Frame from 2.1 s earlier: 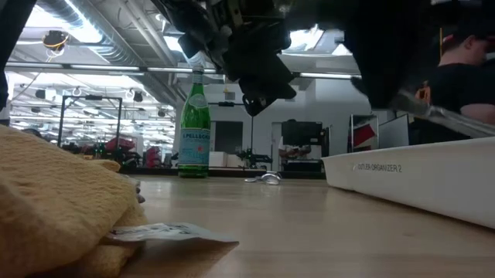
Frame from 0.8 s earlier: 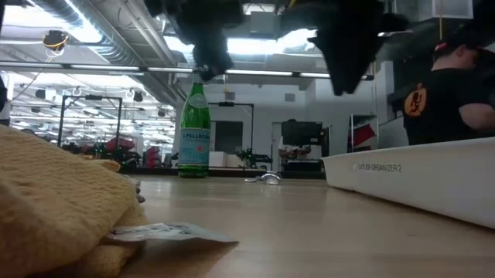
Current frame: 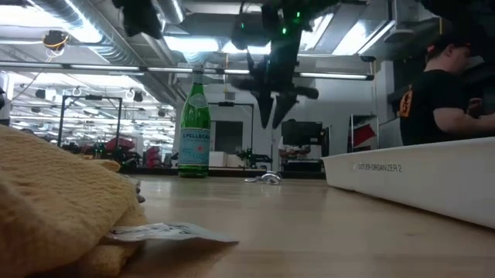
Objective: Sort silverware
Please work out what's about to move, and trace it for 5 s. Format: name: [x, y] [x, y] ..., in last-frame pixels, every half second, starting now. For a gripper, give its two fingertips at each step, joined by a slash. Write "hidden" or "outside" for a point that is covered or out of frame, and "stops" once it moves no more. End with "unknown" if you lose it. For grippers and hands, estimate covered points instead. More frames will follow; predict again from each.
metal spoon: [270, 179] [270, 179] [270, 179] [270, 179] [273, 179] [271, 179] [275, 175] [275, 154] [291, 117] [334, 101] [395, 99]
robot's left gripper: [161, 39]/[160, 32] [145, 22]/[145, 16] [142, 31]/[143, 24] [135, 57]/[135, 51] [135, 57]/[135, 51] [135, 57]/[135, 51] [134, 57]/[135, 51] [134, 57]/[135, 51] [134, 57]/[136, 51] [148, 39]/[150, 30] [170, 45]/[169, 35]
robot's right gripper: [266, 123]/[275, 123] [263, 156]/[271, 157] [264, 170]/[273, 170] [263, 171]/[272, 172] [267, 183]/[276, 183] [270, 185]/[271, 185] [274, 177]/[275, 177] [269, 153]/[270, 153] [295, 116]/[295, 116] [318, 93]/[317, 94] [370, 66]/[367, 66]

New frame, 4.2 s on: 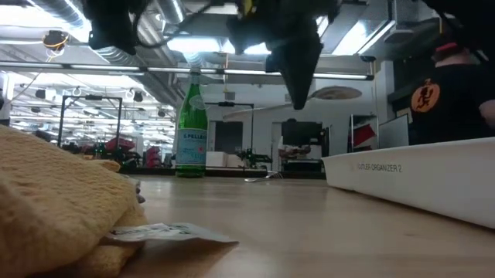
metal spoon: [298, 102] [358, 100] [419, 98] [480, 97] [490, 95] [478, 123] hidden hidden hidden hidden hidden
robot's left gripper: [134, 55]/[135, 49] [166, 28]/[166, 18] [181, 52]/[179, 42] [265, 42]/[265, 27] [274, 69]/[276, 55] [277, 65]/[279, 51] [277, 65]/[279, 51] [277, 67]/[280, 53] [277, 80]/[282, 70] [269, 110]/[275, 104] [267, 137]/[273, 133]
robot's right gripper: [301, 105]/[301, 105] [341, 82]/[339, 82] [389, 76]/[386, 76] [476, 75]/[472, 75] outside outside outside outside/[466, 133] [411, 92]/[398, 91] [356, 6]/[357, 8] [348, 13]/[354, 16]

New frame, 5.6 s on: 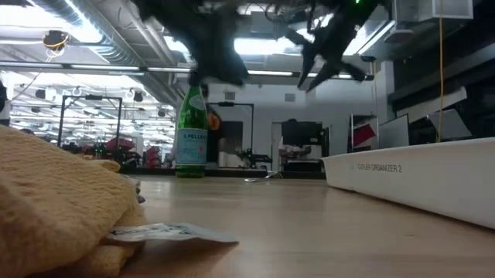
robot's left gripper: [247, 91]/[251, 85] [185, 20]/[186, 11] [165, 16]/[167, 8] [165, 19]/[167, 11] stops
robot's right gripper: [302, 81]/[309, 85] [268, 129]/[275, 134] [267, 159]/[274, 163] [270, 166]/[277, 170] [271, 166]/[278, 169] [270, 166]/[277, 169] [268, 170]/[275, 173] [268, 169]/[274, 172] [269, 175]/[276, 178] [273, 179]/[281, 182] [264, 155]/[271, 158]

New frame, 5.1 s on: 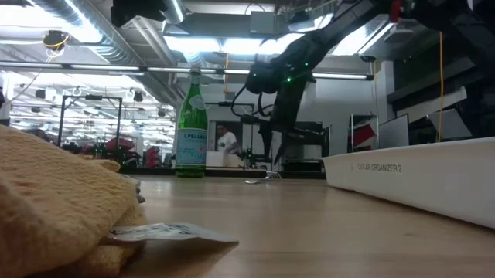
metal fork: [264, 179] [264, 179] [265, 179] [272, 180] [284, 181] [282, 178] [275, 158] [268, 117] hidden hidden hidden
robot's left gripper: [164, 20]/[165, 12] [162, 22]/[163, 15] [159, 25]/[161, 17] [159, 24]/[160, 16] [158, 23]/[160, 15] [158, 23]/[160, 15] [150, 29]/[152, 21] [133, 16]/[132, 6] [129, 5]/outside [100, 10]/outside outside
robot's right gripper: [267, 157]/[275, 160] [266, 175]/[274, 177] [269, 173]/[276, 175] [273, 176]/[275, 177] [283, 182]/[288, 182] [283, 182]/[284, 182] [274, 162]/[275, 162] [271, 106]/[272, 107] [279, 48]/[280, 48] outside outside/[476, 0]

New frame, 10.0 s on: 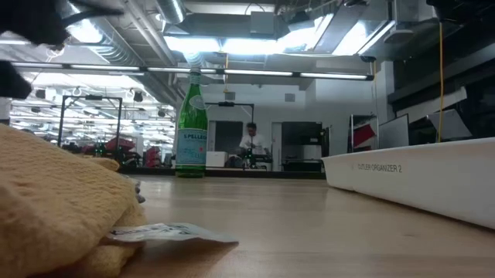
metal spoon: hidden hidden hidden hidden hidden hidden [153, 5] [146, 3] [153, 5] [174, 14] [197, 22]

